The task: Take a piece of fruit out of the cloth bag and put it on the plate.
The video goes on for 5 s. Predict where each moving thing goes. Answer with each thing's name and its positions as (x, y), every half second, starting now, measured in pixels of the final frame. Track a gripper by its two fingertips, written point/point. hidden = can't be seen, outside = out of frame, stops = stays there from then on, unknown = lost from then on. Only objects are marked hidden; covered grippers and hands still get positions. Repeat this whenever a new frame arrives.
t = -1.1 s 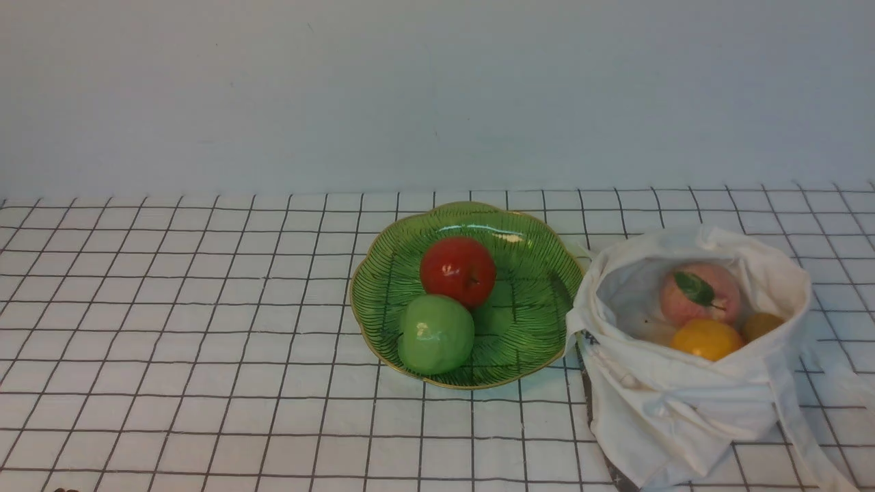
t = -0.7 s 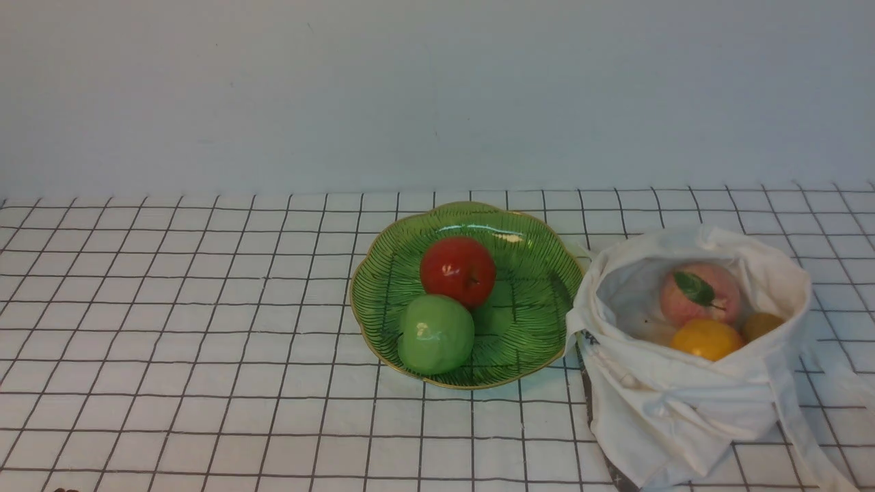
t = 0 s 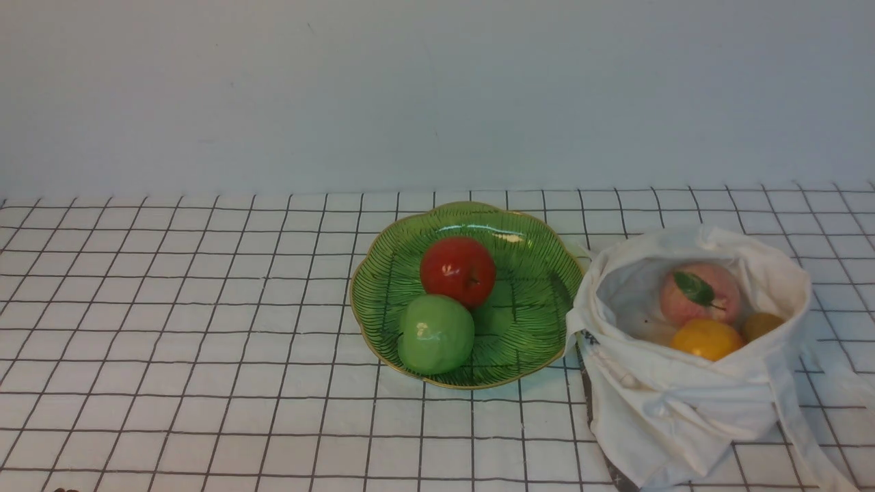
yellow pear: (710, 353) (710, 353) (710, 353) (710, 353) (710, 353) (710, 352) (710, 349) (725, 338) (739, 248) (567, 236) (499, 280)
pink peach with leaf: (700, 298) (700, 298) (700, 298) (700, 298) (700, 298) (700, 298) (699, 297) (701, 295) (696, 319) stops
robot's right gripper: outside outside outside outside (751, 303)/(775, 304) (674, 345)/(745, 332) (670, 354)/(737, 342) (694, 340)/(760, 323) (715, 226)/(793, 215) (553, 206)/(610, 204) (474, 280)/(528, 260)

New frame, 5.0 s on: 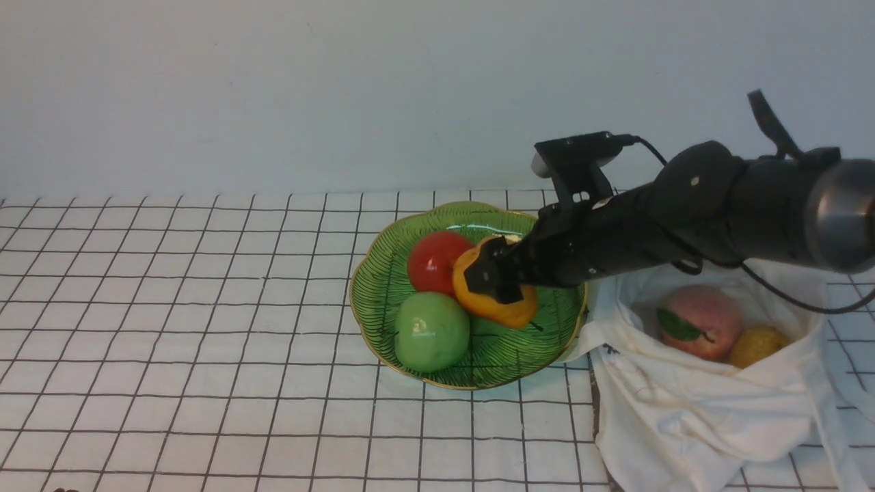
yellow pear: (495, 283) (504, 275) (515, 302) (521, 318) stops
robot's right gripper: (474, 279)/(529, 260) (478, 260)/(534, 236) (511, 211)/(568, 216) (514, 219)/(569, 215) (719, 117)/(719, 117) outside outside outside outside stops

